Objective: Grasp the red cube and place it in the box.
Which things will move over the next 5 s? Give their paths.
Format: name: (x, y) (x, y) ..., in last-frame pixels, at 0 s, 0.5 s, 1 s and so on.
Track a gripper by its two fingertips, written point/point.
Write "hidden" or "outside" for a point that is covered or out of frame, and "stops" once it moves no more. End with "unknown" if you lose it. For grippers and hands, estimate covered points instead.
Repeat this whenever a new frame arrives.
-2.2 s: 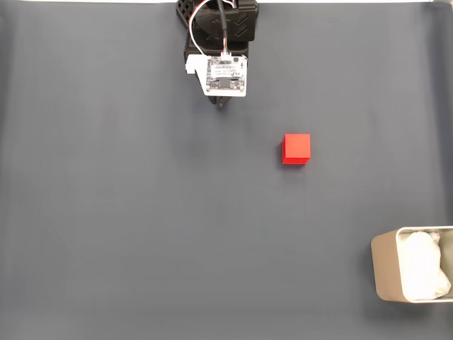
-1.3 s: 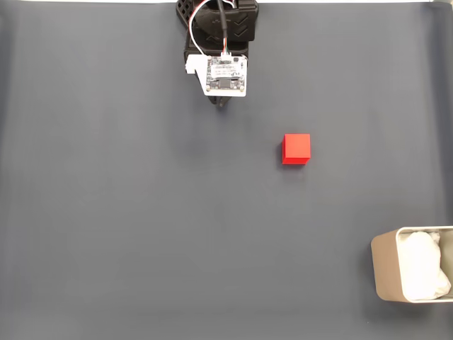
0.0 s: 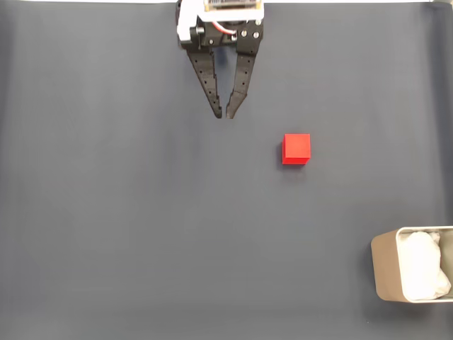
gripper: (257, 123)/(257, 123) (260, 134)/(260, 134) (292, 139)/(294, 138) (320, 127)/(332, 120) (314, 133)/(347, 113) (306, 140)/(355, 112) (297, 138)/(349, 108) (295, 141)/(349, 111) stops

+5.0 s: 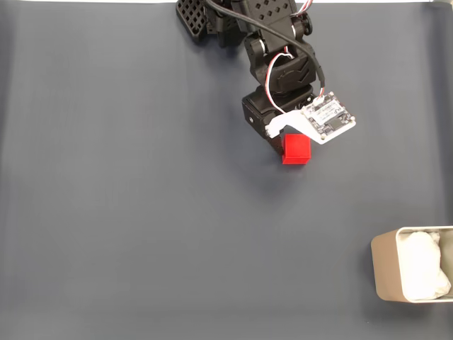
red cube: (296, 149) (304, 148) (306, 147) (308, 147) (308, 147) (310, 149) (324, 159) (356, 181) (397, 206) (431, 229) (442, 245)
gripper: (297, 142)/(348, 113) (306, 146)/(359, 116) (311, 147)/(363, 115) (310, 148)/(354, 118) (308, 148)/(325, 136) (306, 146)/(320, 136) (325, 158)/(340, 149) (358, 180)/(375, 169) (398, 205)/(416, 194) (428, 226)/(448, 214) (442, 242)/outside

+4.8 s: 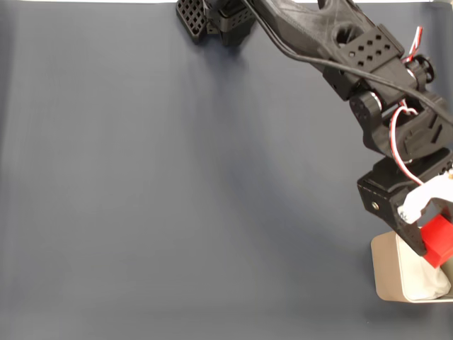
red cube: (440, 241) (445, 252) (444, 256) (442, 259) (420, 259) (415, 257) stops
gripper: (442, 238)/outside (449, 250)/outside (451, 258)/outside (447, 258)/outside (447, 258)/outside (448, 255)/outside (451, 257)/outside (448, 262)/outside (347, 254)/(347, 254) (258, 157)/(258, 157) (241, 114)/(241, 114)

